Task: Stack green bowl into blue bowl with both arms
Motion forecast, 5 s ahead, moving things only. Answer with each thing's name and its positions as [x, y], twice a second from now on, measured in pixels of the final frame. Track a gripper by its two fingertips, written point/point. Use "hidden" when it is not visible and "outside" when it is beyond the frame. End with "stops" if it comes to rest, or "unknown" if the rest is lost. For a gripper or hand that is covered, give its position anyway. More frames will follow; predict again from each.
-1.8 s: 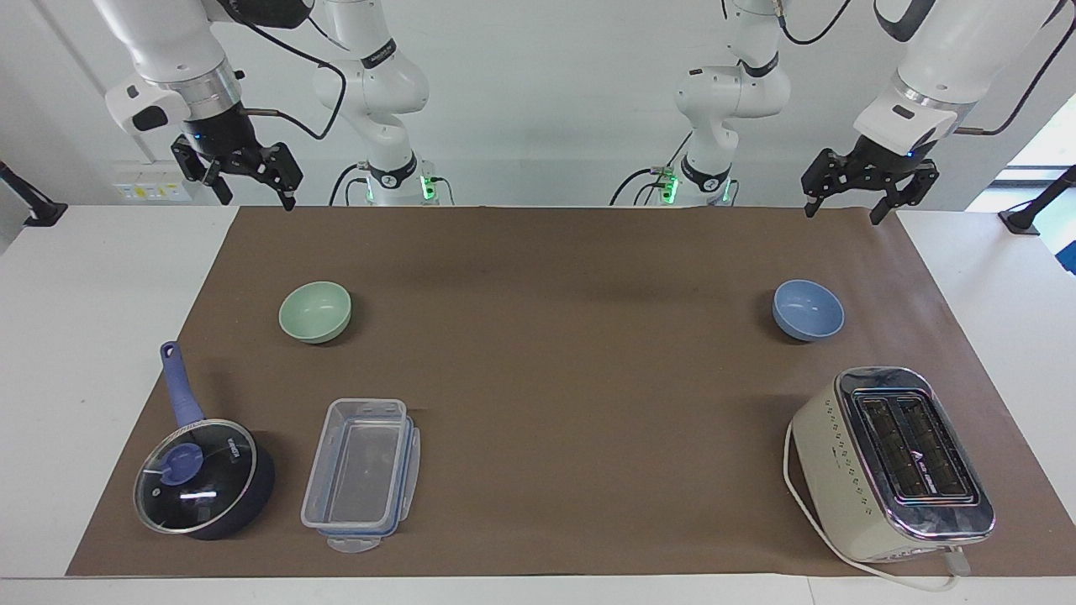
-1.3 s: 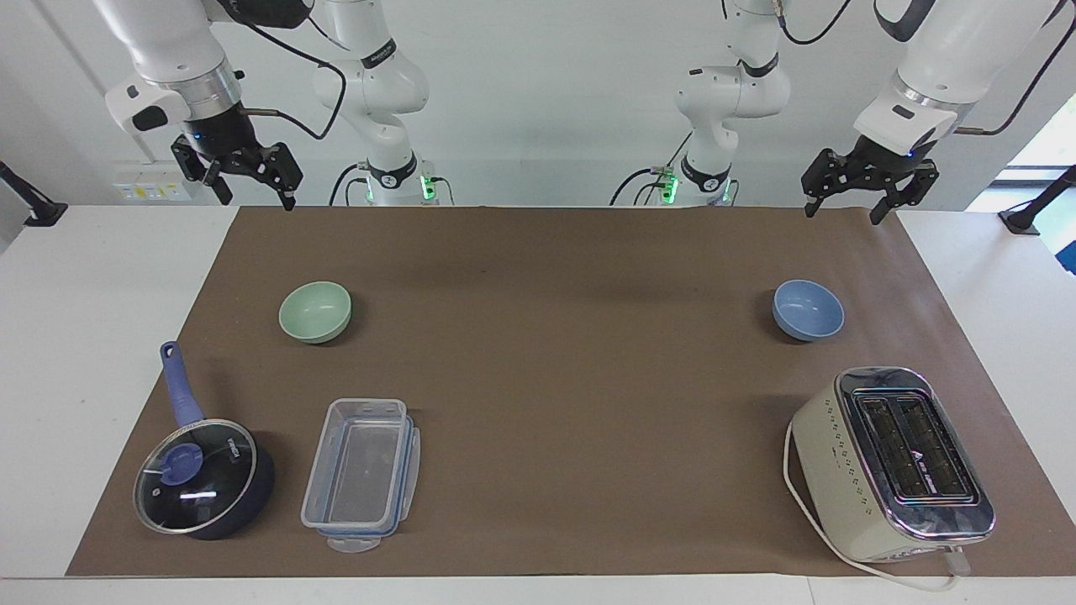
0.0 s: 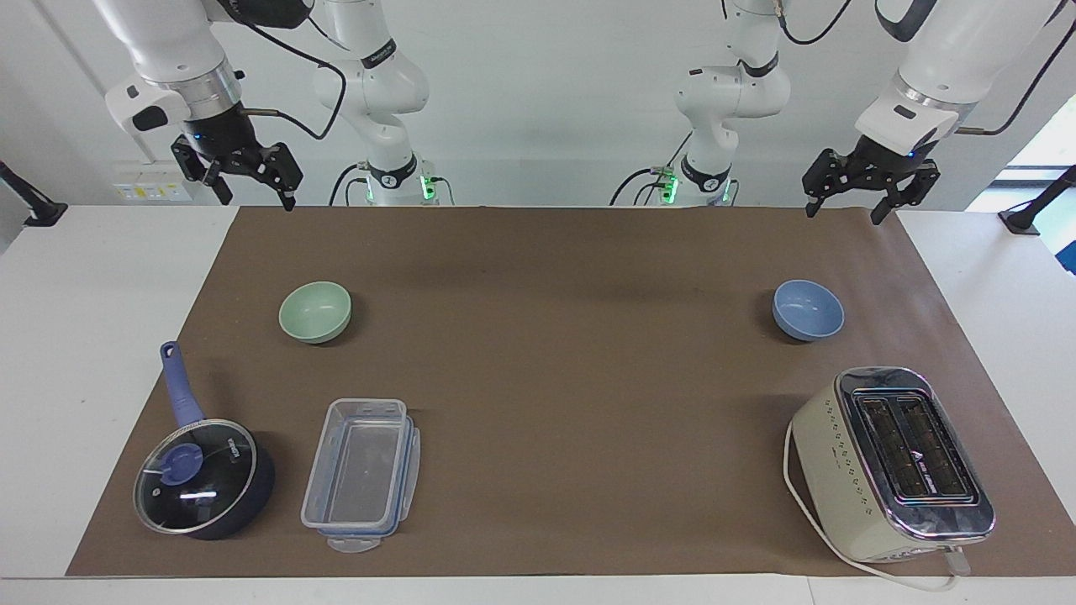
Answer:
robot's left gripper: [814, 213]/[874, 219] [815, 214]/[875, 219] [815, 214]/[875, 219] [823, 214]/[883, 220] [835, 219]/[892, 227] [840, 248]/[893, 258] [836, 271]/[883, 282] [834, 285]/[877, 295] [831, 298]/[867, 308] [820, 308]/[851, 317] [825, 314]/[839, 318]

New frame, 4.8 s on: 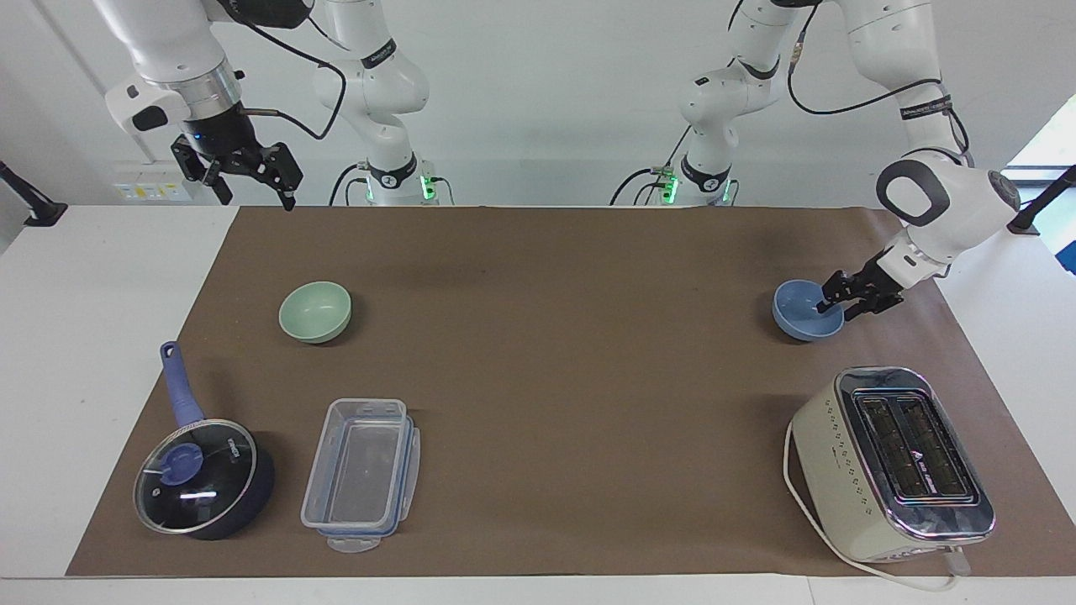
blue bowl: [809, 311] [809, 307] [804, 297] [768, 289] [691, 288] [618, 288] [580, 296] [568, 303] stops
robot's left gripper: [822, 312]/[847, 318] [830, 316]/[832, 317] [842, 310]/[843, 310] [798, 299]/[800, 299] [723, 302]/[724, 302] [641, 292]/[643, 292] [608, 302]/[610, 302] [597, 307]/[599, 307] [587, 307]/[611, 307] [608, 289]/[654, 293] [700, 254]/[753, 263]

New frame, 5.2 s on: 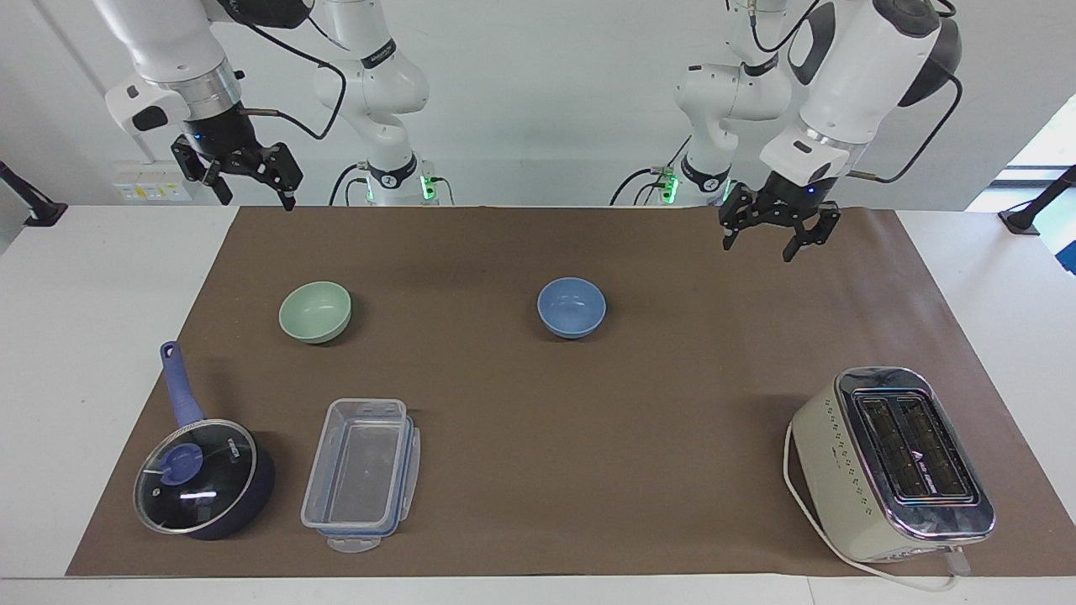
robot's left gripper: [734, 246]/[790, 256] [804, 227]/[864, 238] [815, 230]/[876, 240] [831, 226]/[890, 234] stops
robot's right gripper: [230, 201]/[289, 207] [230, 201]/[289, 207] [230, 201]/[289, 207] [230, 201]/[289, 207] [230, 201]/[289, 207] [226, 200]/[285, 206] [224, 241]/[283, 242] [247, 303]/[298, 302] [262, 314]/[307, 312] [268, 316]/[297, 315] [278, 318]/[280, 318]

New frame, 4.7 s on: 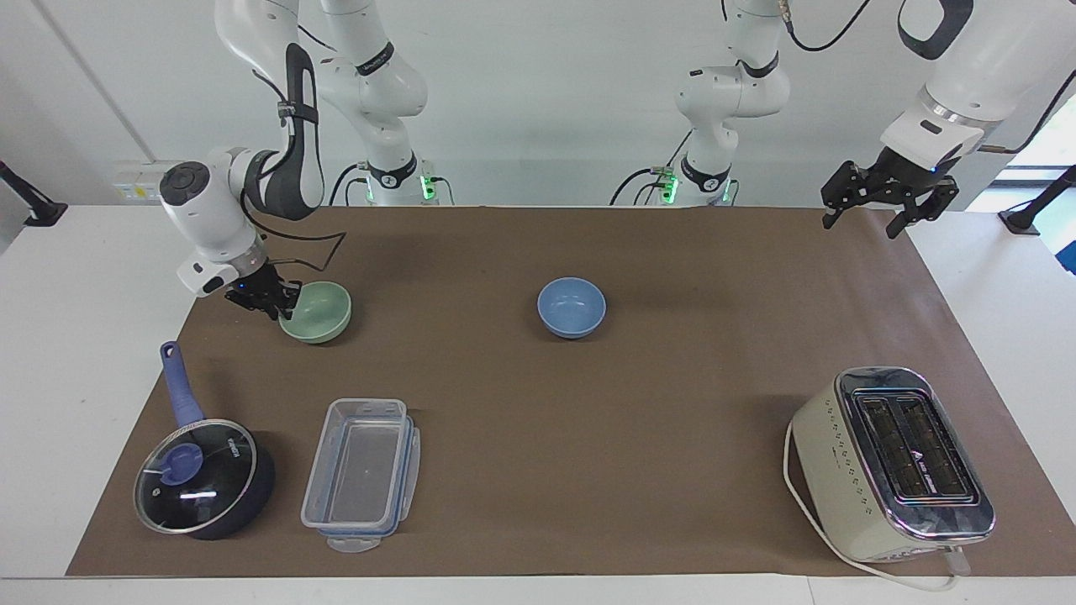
green bowl: [314, 313] [307, 307] [320, 287] [384, 276] [483, 284] [546, 289] [570, 286] [572, 293] stops
robot's right gripper: [275, 317]/[290, 316] [272, 314]/[274, 314] [277, 288]/[279, 288] [339, 277]/[342, 277] [445, 284]/[447, 284] [515, 288]/[517, 288] [533, 286]/[535, 286] [536, 294]/[538, 294] stops

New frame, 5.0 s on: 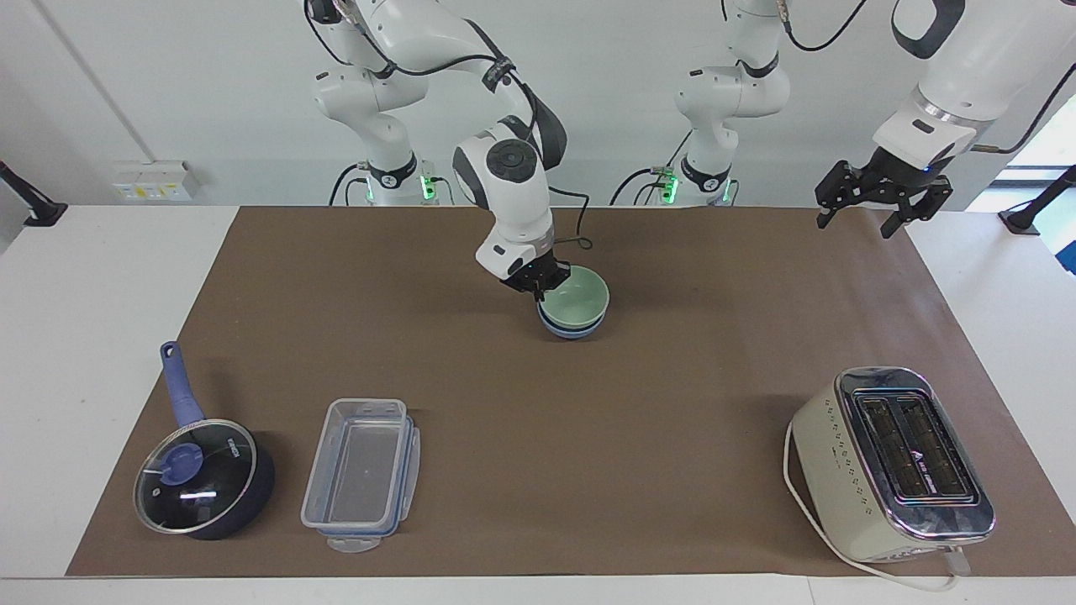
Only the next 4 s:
robot's right gripper: [539, 299]/[541, 299] [540, 302]/[541, 302] [531, 302]/[550, 301] [502, 297]/[548, 295] [438, 290]/[490, 292] [378, 254]/[433, 261] [331, 222]/[387, 232] [267, 189]/[321, 201] [233, 187]/[289, 195]

